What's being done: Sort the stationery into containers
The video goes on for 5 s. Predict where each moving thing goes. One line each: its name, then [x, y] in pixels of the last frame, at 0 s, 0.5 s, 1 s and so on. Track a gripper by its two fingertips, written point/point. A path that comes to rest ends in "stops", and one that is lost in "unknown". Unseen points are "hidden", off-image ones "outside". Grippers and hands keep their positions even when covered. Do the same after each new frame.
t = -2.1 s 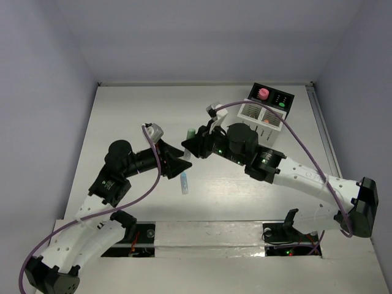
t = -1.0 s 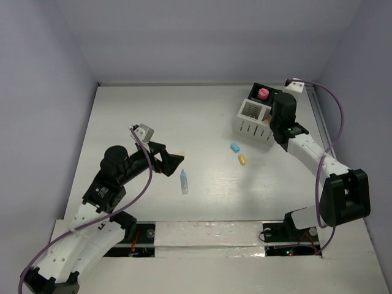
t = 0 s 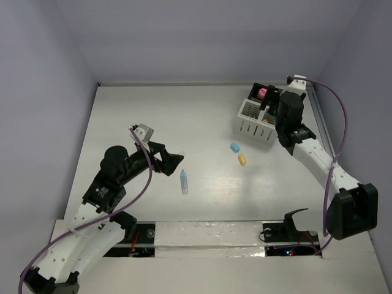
blue highlighter body: [184, 182] [184, 182] [184, 182] hidden [192, 145] [182, 141] [173, 140] [174, 141] [175, 142] [178, 144] [178, 144]
robot's left gripper: [165, 145]/[183, 156] [155, 142]/[175, 150] [147, 141]/[169, 147] [147, 141]/[168, 146] [161, 146]/[176, 151] [172, 148]/[182, 154] [174, 150]/[180, 153] [173, 149]/[175, 150] [176, 151]/[178, 152] [179, 153]/[180, 154] [179, 153]/[180, 154]
robot's right gripper: [265, 96]/[284, 100] [196, 163]/[213, 156] [182, 183]/[197, 176] [184, 176]/[188, 174] [189, 147]/[194, 146] [180, 135]/[185, 134] [170, 136]/[174, 136] [172, 140]/[185, 138] [214, 127]/[229, 124] [228, 146]/[241, 141] [230, 149]/[240, 144]

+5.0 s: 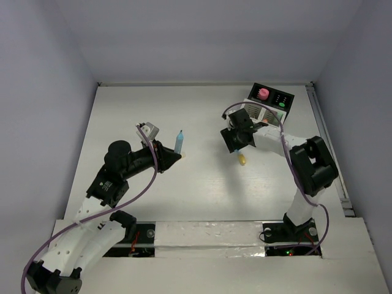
blue highlighter body: [178, 144] [178, 144] [179, 144] [180, 144] [180, 145] [178, 144] [173, 144] [171, 147] [170, 163] [175, 166] [247, 111]
blue highlighter cap: [235, 148] [235, 148] [230, 146] [201, 123] [183, 127] [179, 129] [173, 130] [171, 134] hidden [176, 152] hidden
robot's left gripper: [179, 153]/[180, 154] [179, 153]/[180, 154] [179, 153]/[181, 154] [180, 153]/[182, 154] [180, 153]/[182, 154] [179, 153]/[181, 154] [173, 150]/[175, 151] [172, 154]/[174, 155] [169, 168]/[171, 169] [173, 165]/[177, 167] [167, 146]/[184, 157]
robot's right gripper: [230, 149]/[240, 144] [230, 146]/[234, 144] [224, 143]/[228, 142] [196, 111]/[201, 111] [180, 117]/[185, 117] [178, 119]/[184, 119] [170, 123]/[176, 123] [168, 129]/[173, 129] [166, 147]/[171, 147] [176, 144]/[181, 145] [257, 89]/[261, 92]

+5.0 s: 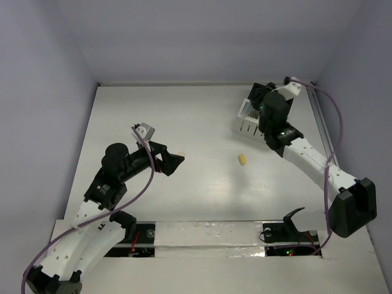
blue highlighter body: [247, 111] hidden hidden [269, 122] stops
yellow highlighter body: [175, 158] [175, 158] [175, 158] [175, 158] [175, 158] [175, 158] [174, 158] [176, 157] [186, 150] [183, 129] [171, 136]
robot's left gripper: [167, 146]/[184, 157] [164, 145]/[181, 156] [162, 144]/[180, 154] [159, 143]/[178, 152] [142, 139]/[164, 144] [123, 137]/[147, 141] [123, 137]/[147, 141] [132, 137]/[155, 141] [147, 138]/[166, 144] [163, 142]/[177, 148] [166, 143]/[177, 147]
robot's right gripper: [257, 89]/[261, 91] [281, 84]/[286, 86] [279, 95]/[284, 97] [267, 83]/[282, 86] [190, 136]/[198, 126] [172, 167]/[177, 153] [173, 164]/[177, 152] [169, 161]/[170, 157] [181, 148]/[184, 145] [181, 121]/[185, 121] [167, 131]/[170, 131]

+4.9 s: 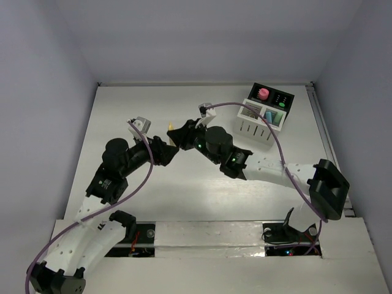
yellow highlighter cap: hidden hidden hidden [242, 159] [242, 159] [242, 159] [242, 159] [214, 138] [188, 122] [175, 116] [173, 117]
robot's left gripper: [167, 143]/[178, 147] [169, 143]/[172, 144] [168, 143]/[170, 144] [168, 144]/[170, 146] [168, 145]/[170, 146] [168, 145]/[170, 146] [168, 145]/[170, 146] [171, 147]/[173, 148] stops
robot's right gripper: [169, 130]/[173, 130] [164, 133]/[167, 132] [168, 135]/[179, 132] [241, 142]/[251, 145] [245, 155]/[258, 156] [237, 158]/[247, 157] [237, 158]/[242, 158] [217, 143]/[221, 142] [186, 112]/[190, 112] [171, 112]/[175, 111] [170, 114]/[174, 114]

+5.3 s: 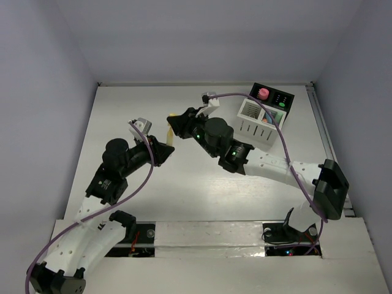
yellow highlighter body: [170, 140] [168, 141] [168, 142] [167, 150] [166, 159] [164, 169] [164, 172] [168, 166] [171, 149] [175, 143] [181, 150]
yellow highlighter cap: [171, 119] [169, 123] [169, 127] [168, 136] [167, 146] [165, 156] [166, 159] [172, 153] [174, 135] [178, 127] [185, 135]
robot's left gripper: [171, 146]/[173, 147] [169, 146]/[171, 146] [169, 146]/[171, 147] [167, 154]/[169, 154] [167, 163]/[169, 164] [164, 173]/[166, 174] [164, 176]/[166, 176] [167, 174]/[169, 174] [169, 143]/[171, 144] [179, 146]/[180, 148] [183, 154]/[183, 155]
robot's right gripper: [167, 117]/[172, 117] [165, 122]/[170, 121] [166, 125]/[170, 124] [164, 136]/[168, 136] [164, 147]/[167, 147] [161, 158]/[165, 158] [162, 161]/[166, 161] [166, 162]/[170, 161] [182, 177]/[194, 172] [186, 160]/[200, 146] [177, 152]/[188, 140]

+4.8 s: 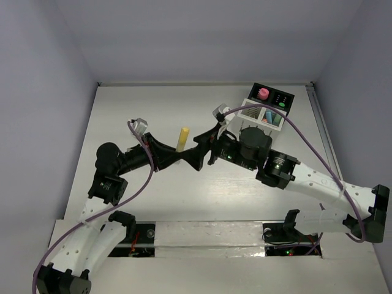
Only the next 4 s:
yellow highlighter body: [180, 149] [181, 152] [182, 149] [219, 119] hidden hidden hidden hidden [273, 124]
yellow highlighter cap: [184, 134] [185, 137] [185, 133] [227, 104] hidden hidden hidden hidden [276, 122]
robot's left gripper: [182, 152]/[183, 153] [183, 155]/[184, 157] [180, 152]/[184, 160] [163, 149]/[177, 161] [155, 147]/[171, 160] [155, 148]/[172, 160] [155, 147]/[172, 159] [150, 144]/[168, 154] [113, 132]/[136, 145]
robot's right gripper: [178, 153]/[192, 139] [175, 149]/[181, 142] [178, 141]/[181, 139] [261, 102]/[265, 104] [281, 105]/[285, 107] [275, 110]/[279, 111] [269, 104]/[290, 109] [269, 104]/[289, 105] [305, 132]/[323, 125]

